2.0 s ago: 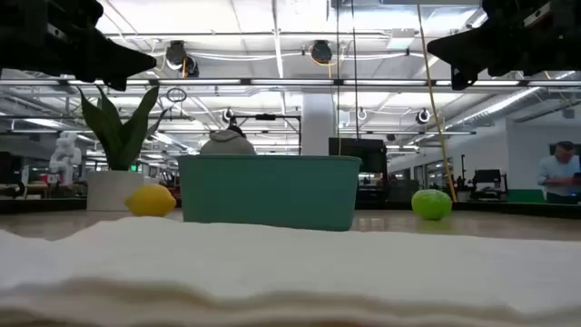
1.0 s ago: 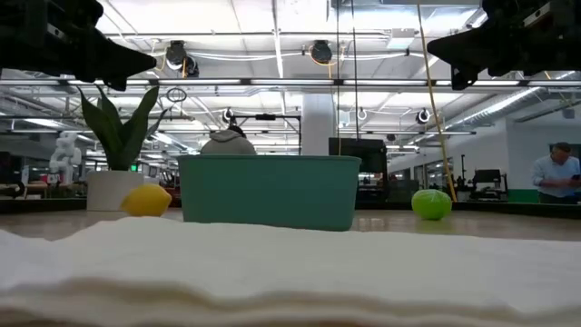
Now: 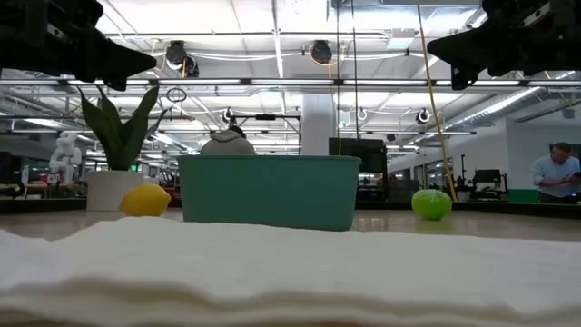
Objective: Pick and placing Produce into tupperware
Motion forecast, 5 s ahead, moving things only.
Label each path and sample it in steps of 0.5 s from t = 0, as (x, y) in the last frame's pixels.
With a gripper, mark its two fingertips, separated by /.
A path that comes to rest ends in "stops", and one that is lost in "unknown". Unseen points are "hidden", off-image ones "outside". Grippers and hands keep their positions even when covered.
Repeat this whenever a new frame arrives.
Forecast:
robot's left gripper: (156, 63)/(154, 61) (156, 63)/(154, 61) (156, 63)/(154, 61) (156, 62)/(154, 60) (157, 46)/(155, 44) (155, 27)/(153, 24) (156, 51)/(154, 48) (158, 33)/(156, 31) (175, 8)/(174, 6) outside outside
robot's right gripper: (427, 46)/(427, 46) (427, 46)/(427, 46) (427, 45)/(427, 45) (427, 45)/(427, 45) (427, 41)/(427, 41) (428, 21)/(428, 21) (425, 26)/(425, 26) stops

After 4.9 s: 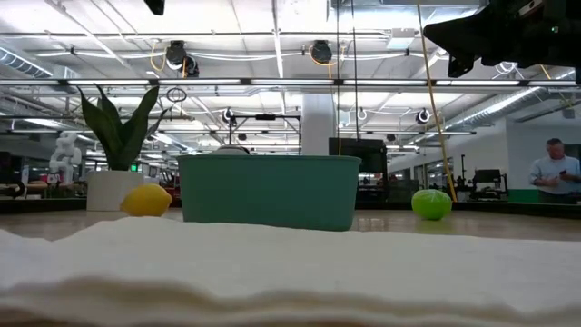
robot's left gripper: outside outside (223, 25)/(223, 23) (214, 43)/(213, 41) (190, 61)/(188, 59) (190, 93)/(188, 93) (184, 100)/(181, 99) (185, 99)/(182, 98) (185, 96)/(177, 93) (190, 97)/(163, 82) (187, 102)/(158, 82)
robot's right gripper: (423, 30)/(423, 30) (423, 31)/(423, 31) (421, 37)/(421, 37) (421, 36)/(421, 36) (421, 36)/(421, 36) (420, 38)/(420, 38) stops

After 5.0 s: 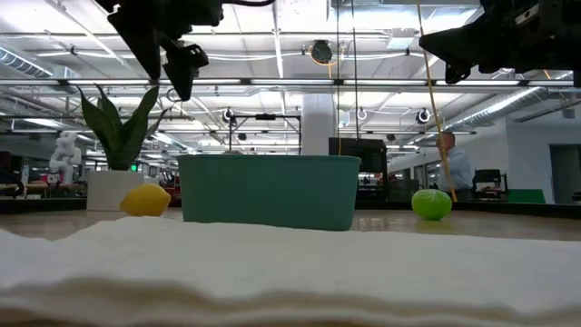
yellow lemon: (145, 201) (145, 201) (145, 201) (145, 201) (145, 201) (147, 201) (154, 201) (156, 195) (168, 156) (182, 118) (184, 93)
robot's left gripper: (187, 102)/(158, 82) (181, 139)/(149, 126) (175, 170)/(142, 159) (176, 192)/(143, 184) (177, 204)/(144, 199) (179, 208)/(148, 209) (173, 208)/(154, 209) (168, 206)/(146, 207) (182, 164)/(163, 162) (197, 125)/(178, 119) (197, 105)/(180, 97)

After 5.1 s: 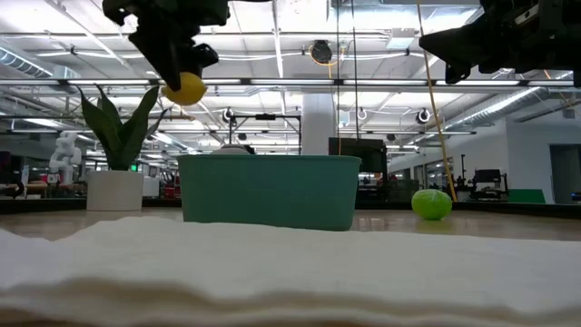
yellow lemon: (184, 89) (193, 59) (198, 58) (219, 70) (258, 65) (255, 49) (252, 32) (253, 20) (258, 41) (257, 92) (254, 130)
robot's left gripper: (197, 99)/(180, 91) (205, 72)/(190, 62) (211, 72)/(198, 62) (229, 83)/(218, 73) (268, 78)/(257, 68) (275, 73)/(266, 61) (269, 54)/(257, 35) (262, 40)/(246, 17) (279, 59)/(267, 41) (269, 111)/(259, 98) (267, 143)/(256, 133)

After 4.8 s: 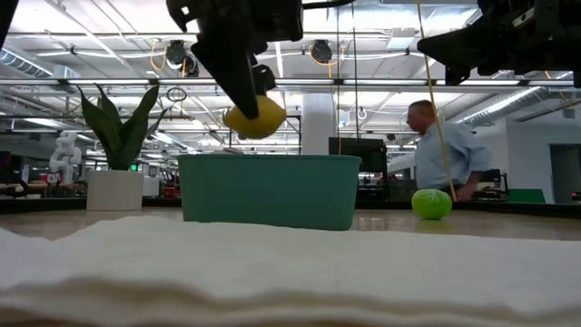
yellow lemon: (255, 117) (252, 150) (251, 160) (253, 156) (252, 158) (252, 163) hidden hidden hidden hidden hidden
robot's left gripper: (268, 131)/(258, 120) (265, 161)/(256, 154) (265, 170)/(257, 164) (266, 167)/(256, 159) (268, 166)/(259, 159) (271, 173)/(261, 167) (262, 193)/(252, 191) (256, 201)/(246, 200) (257, 201)/(244, 200) (260, 197)/(245, 195) (265, 171)/(251, 167)

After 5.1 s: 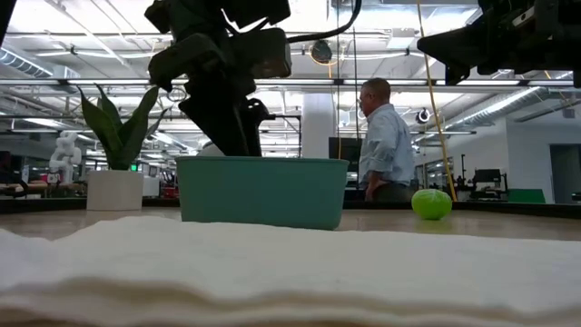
robot's left gripper: (264, 171)/(252, 168) (253, 172)/(251, 172) (252, 172)/(252, 172) (245, 156)/(245, 156) (239, 74)/(239, 74) (219, 5)/(219, 5) outside outside outside outside (137, 8)/(137, 8)

